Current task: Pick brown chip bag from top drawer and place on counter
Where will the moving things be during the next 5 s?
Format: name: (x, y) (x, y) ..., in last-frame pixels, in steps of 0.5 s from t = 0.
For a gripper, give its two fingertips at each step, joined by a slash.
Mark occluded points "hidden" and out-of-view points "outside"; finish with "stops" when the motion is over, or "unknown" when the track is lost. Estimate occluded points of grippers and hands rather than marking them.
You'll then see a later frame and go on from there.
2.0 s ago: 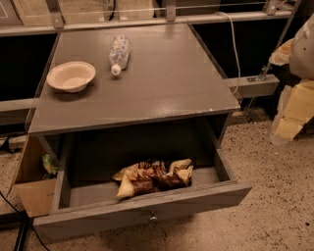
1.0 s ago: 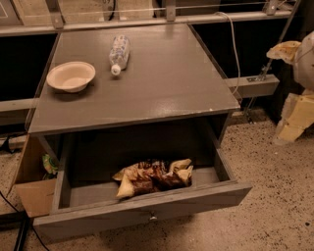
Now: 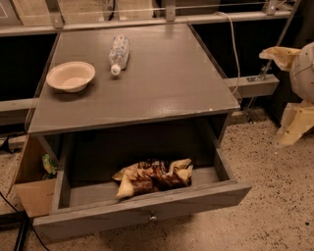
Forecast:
robot gripper: (260, 55)/(278, 145) (245, 59)/(275, 143) (228, 62)/(278, 136) (219, 63)/(280, 128) (210, 65)/(283, 120) (205, 75)/(278, 118) (201, 86)/(274, 117) (197, 93)/(270, 116) (195, 103)/(267, 125) (192, 114)/(261, 134) (188, 127)/(250, 146)

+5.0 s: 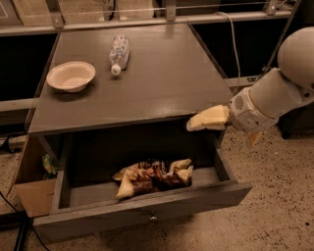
robot gripper: (188, 127)/(250, 146) (182, 136)/(240, 154) (176, 145)/(230, 162) (173, 147)/(225, 166) (171, 149)/(220, 169) (168, 152)/(213, 172) (162, 157)/(202, 176) (165, 168)/(191, 177) (163, 172)/(188, 180) (157, 173)/(189, 182) (152, 173)/(189, 184)

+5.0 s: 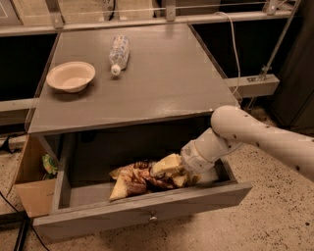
brown chip bag: (148, 179) (146, 179) (144, 179) (145, 178) (150, 175) (158, 168) (157, 168) (156, 164) (158, 155) (159, 141) (162, 125)
robot gripper: (152, 173)/(189, 184) (154, 177)/(184, 184) (156, 180)/(179, 183) (161, 180)/(176, 183) (167, 177)/(180, 180) (173, 161)/(186, 166) (171, 160)/(185, 165) (168, 154)/(182, 158) (169, 144)/(184, 149) (168, 126)/(185, 131) (170, 103)/(190, 106)

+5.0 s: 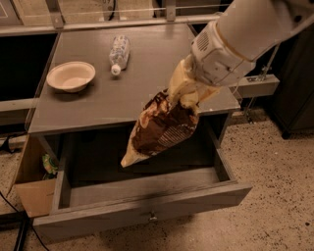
brown chip bag: (162, 125) (163, 93) (154, 80) (144, 80) (139, 84) (135, 85) (134, 85) (138, 86) (141, 87) stops
robot gripper: (170, 103)/(190, 106) (169, 66)/(194, 67) (159, 54)/(183, 56) (151, 56)/(171, 59) (147, 65)/(165, 67) (146, 70)/(163, 72) (148, 72)/(165, 74) (155, 80)/(170, 80) (160, 86)/(173, 85) (162, 88)/(174, 87) (160, 88)/(178, 88)

